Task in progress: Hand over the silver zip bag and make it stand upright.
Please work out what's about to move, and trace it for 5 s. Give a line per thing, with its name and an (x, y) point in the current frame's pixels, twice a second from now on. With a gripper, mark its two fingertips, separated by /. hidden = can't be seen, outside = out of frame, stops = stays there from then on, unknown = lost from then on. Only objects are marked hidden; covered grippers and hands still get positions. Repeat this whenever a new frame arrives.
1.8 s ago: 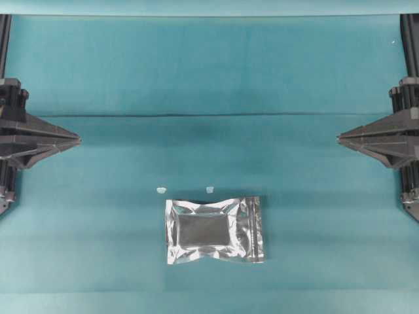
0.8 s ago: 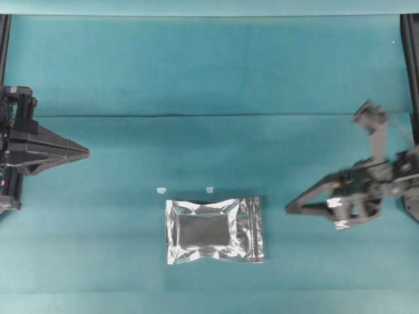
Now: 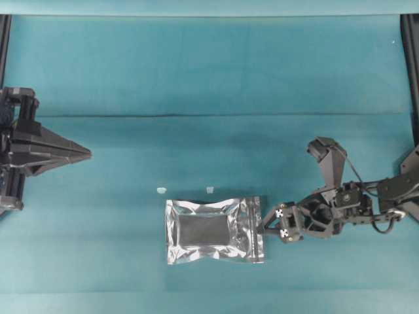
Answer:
silver zip bag: (215, 230) (215, 230) (215, 230) (215, 230) (215, 230) (215, 230) (215, 230) (214, 230) (213, 227) (215, 222) (221, 216)
robot's right gripper: (256, 229)/(280, 225) (254, 220)/(275, 219) (258, 226)/(276, 226) (250, 228)/(269, 229) (240, 228)/(259, 229) (238, 225)/(257, 227) (236, 222)/(254, 225) (231, 221)/(248, 224) (239, 222)/(241, 223) (233, 209)/(235, 209) (232, 203)/(234, 201)

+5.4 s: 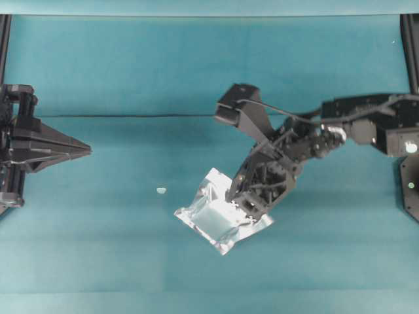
silver zip bag: (223, 211) (234, 175) (222, 167) (218, 171) (216, 172) (214, 171) stops
robot's left gripper: (92, 148)/(92, 148) (92, 150)/(92, 150) (93, 151)/(93, 151) (92, 152)/(92, 152) (88, 144)/(88, 144) (87, 143)/(87, 143) (109, 132)/(107, 154) (132, 140)/(133, 181) (170, 151)/(173, 189) (198, 157)/(201, 195) (214, 154)/(219, 191)
robot's right gripper: (229, 198)/(230, 195) (234, 165)/(234, 162) (218, 153)/(218, 149) (213, 158)/(213, 155) (212, 161)/(211, 157) (211, 160)/(210, 157) (208, 160)/(208, 156) (204, 160)/(204, 156) (209, 162)/(209, 158) stops

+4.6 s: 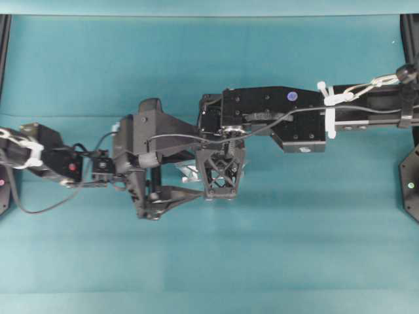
robot's left gripper: (202, 157)/(206, 195) (214, 155)/(219, 191) (219, 155)/(224, 190) (219, 167)/(221, 181) (219, 168)/(221, 180) (219, 167)/(221, 179) (218, 167)/(220, 179) stops
robot's right gripper: (209, 162)/(209, 159) (208, 162)/(208, 159) (209, 163)/(209, 160) (212, 163)/(212, 160) (210, 164)/(210, 160) (209, 191)/(211, 151) (206, 194)/(208, 151) (203, 185)/(206, 137) (223, 178)/(228, 129) (261, 174)/(264, 125) (291, 167)/(294, 118)

